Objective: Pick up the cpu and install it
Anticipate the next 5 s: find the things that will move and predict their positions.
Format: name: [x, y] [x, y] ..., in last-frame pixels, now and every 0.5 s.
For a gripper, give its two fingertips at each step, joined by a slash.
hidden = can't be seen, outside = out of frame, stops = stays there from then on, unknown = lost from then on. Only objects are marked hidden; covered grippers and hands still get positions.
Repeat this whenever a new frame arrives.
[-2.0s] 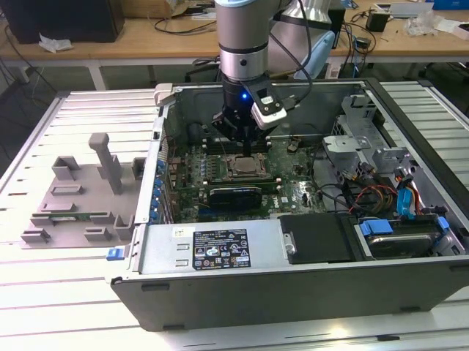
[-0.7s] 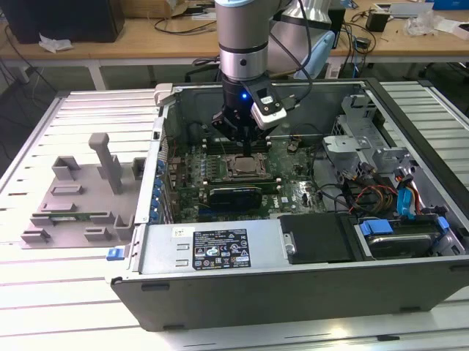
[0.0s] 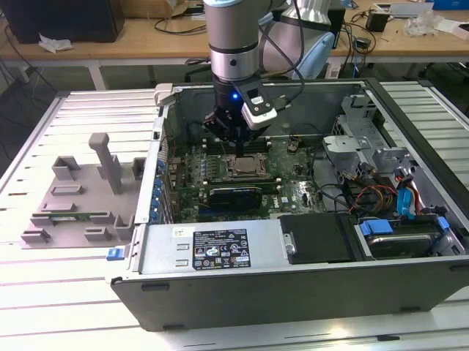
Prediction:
thin metal CPU socket lever: [222, 146] [222, 146] [222, 146] [222, 146] [222, 146] [222, 146] [222, 146] [223, 146] [226, 146] [237, 147] [241, 148]
gripper: [239, 154]/[239, 154] [231, 155]/[231, 155] [222, 155]/[221, 155] [216, 152]/[216, 152] [215, 148]/[215, 148] [213, 147]/[212, 147] [212, 143]/[212, 143] [215, 142]/[215, 142] [221, 142]/[221, 142] [227, 142]/[227, 142] [229, 142]/[229, 142]

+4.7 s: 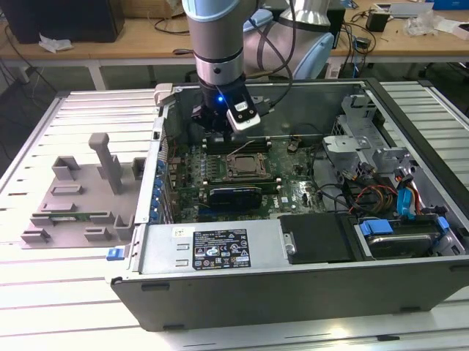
gripper: [229, 142]/[228, 142] [230, 143]/[230, 143] [236, 146]/[236, 146] [243, 146]/[243, 146] [245, 144]/[245, 144] [246, 145]/[246, 145] stops

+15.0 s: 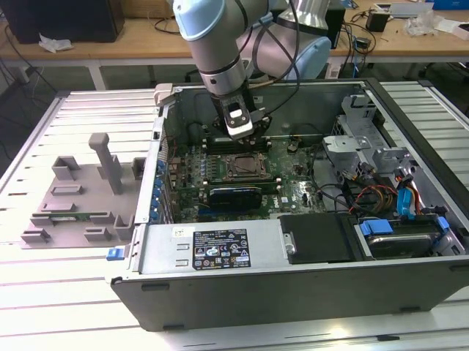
gripper: [252, 151]/[252, 151] [253, 152]/[252, 152] [253, 153]/[253, 153] [254, 153]/[253, 153] [254, 146]/[254, 146] [255, 139]/[255, 139] [251, 140]/[251, 140] [243, 143]/[242, 142] [239, 143]/[239, 143] stops

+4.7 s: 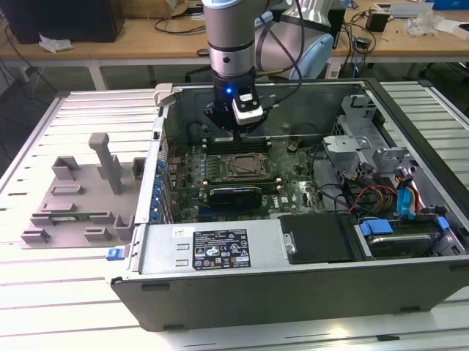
gripper: [239, 144]/[238, 144] [238, 146]/[238, 146] [239, 150]/[239, 150] [243, 160]/[242, 160] [246, 160]/[246, 160] [246, 160]/[246, 160] [246, 161]/[246, 161] [246, 161]/[246, 161] [246, 161]/[246, 161] [246, 155]/[246, 155] [247, 155]/[246, 155]

